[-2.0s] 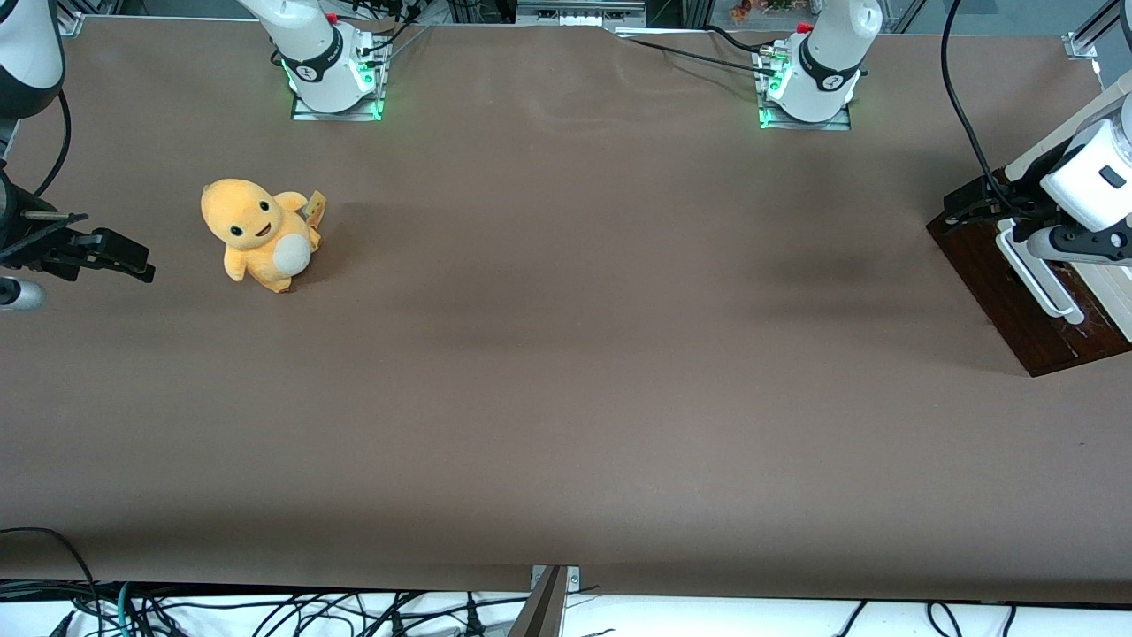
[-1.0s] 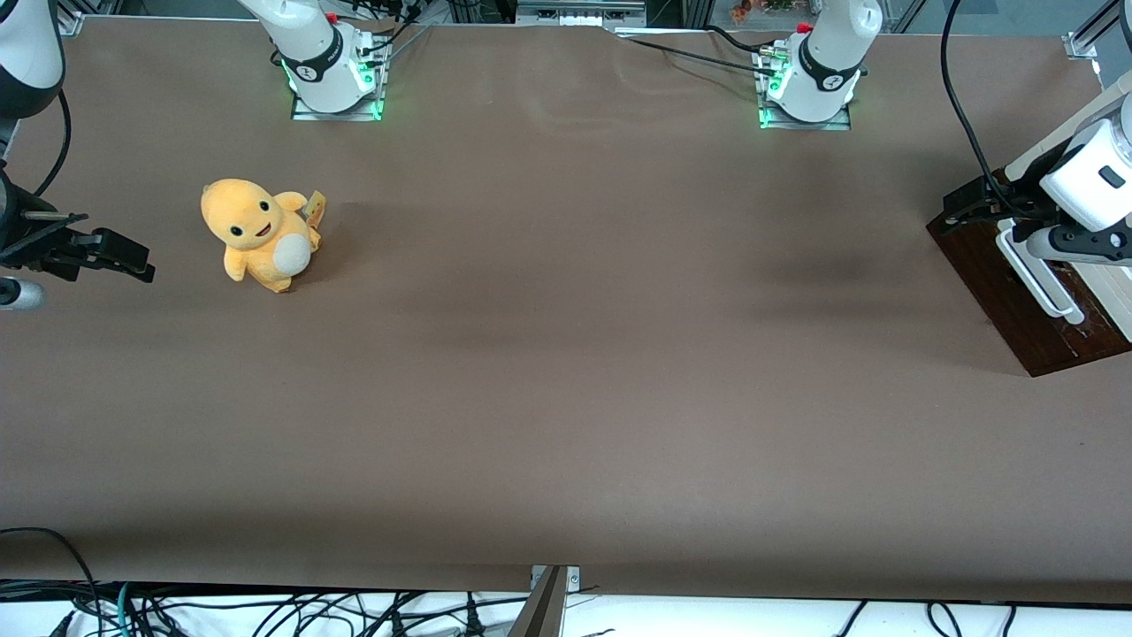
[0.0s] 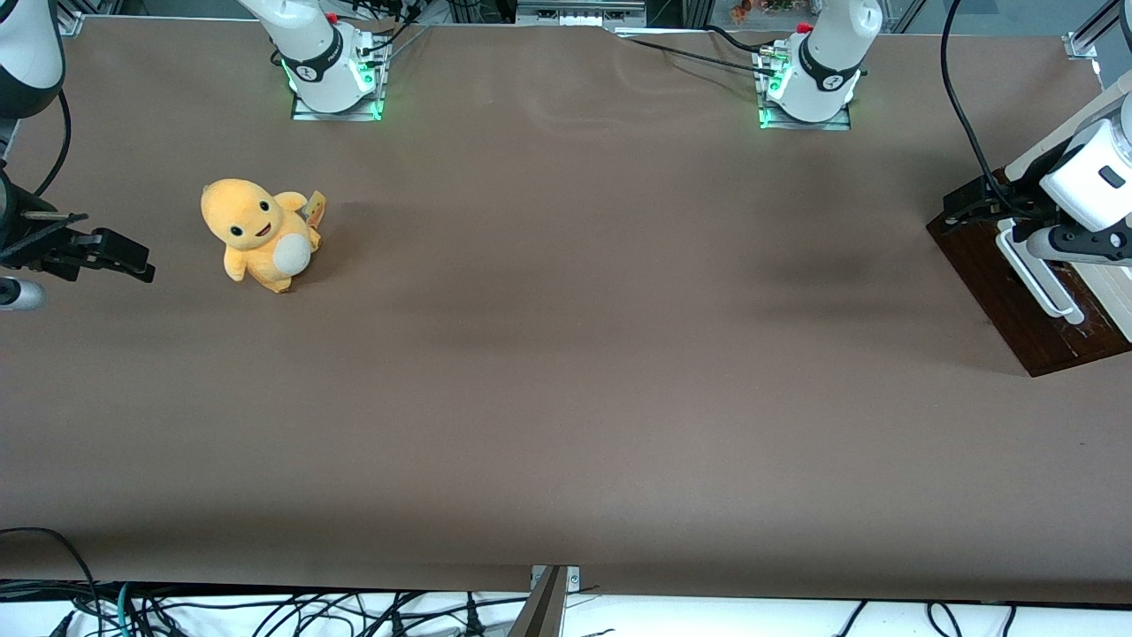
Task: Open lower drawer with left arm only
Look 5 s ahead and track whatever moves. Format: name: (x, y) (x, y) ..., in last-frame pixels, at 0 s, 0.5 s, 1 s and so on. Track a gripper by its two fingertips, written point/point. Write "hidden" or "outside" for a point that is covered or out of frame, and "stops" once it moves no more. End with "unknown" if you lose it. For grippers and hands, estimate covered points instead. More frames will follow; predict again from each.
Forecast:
gripper: (942, 227)/(1010, 234) (942, 227)/(1010, 234) (940, 229)/(1008, 235) (921, 251)/(987, 251) (927, 283)/(991, 271) (957, 280)/(1023, 271) (977, 284)/(1037, 282) (996, 285)/(1051, 285) (1010, 286)/(1060, 287) (1036, 285)/(1055, 286) (1036, 287)/(1051, 287)

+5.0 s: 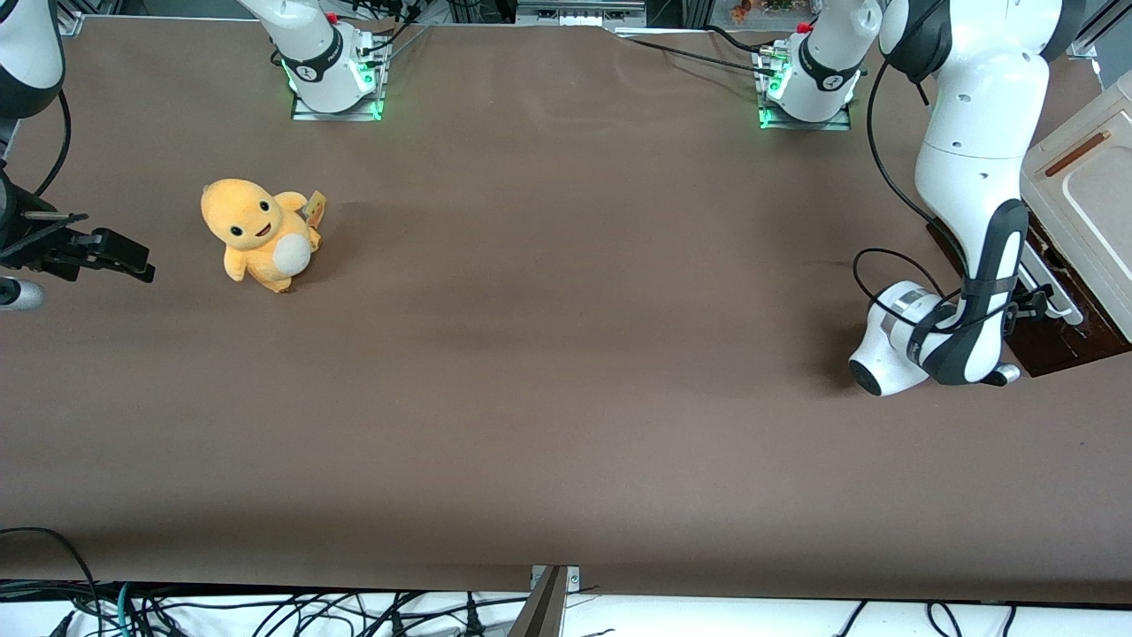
dark wooden drawer with white handle: (1063, 271) (1058, 272) (1041, 276) (1034, 277) (1029, 279) stops
gripper: (1036, 287)/(1051, 287) (1029, 291)/(1043, 291) (1006, 303)/(1020, 303) (998, 303)/(1012, 303) (985, 308)/(998, 308) (982, 308)/(996, 308) (979, 309)/(992, 309) (947, 313)/(990, 312) (927, 322)/(981, 316) (902, 334)/(960, 320) (882, 351)/(936, 331)

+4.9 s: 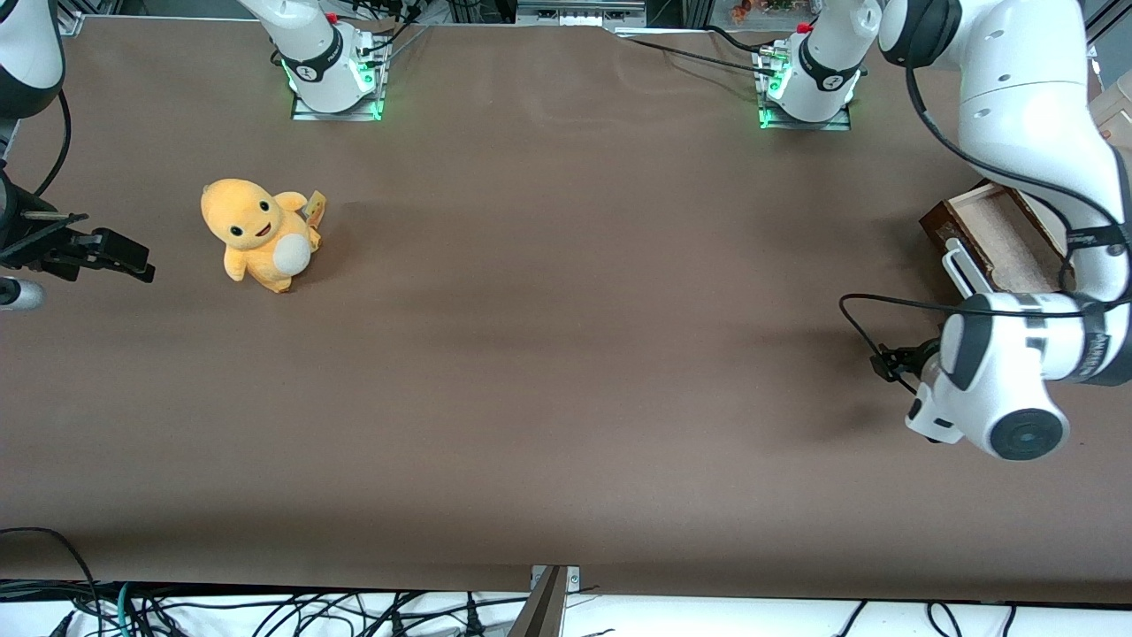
gripper: (883, 348)/(938, 329) (902, 360)/(954, 340) (924, 366)/(979, 352) (945, 336)/(1006, 338) (958, 266)/(1025, 272) (957, 219)/(1027, 228) (950, 214)/(1021, 230) stops

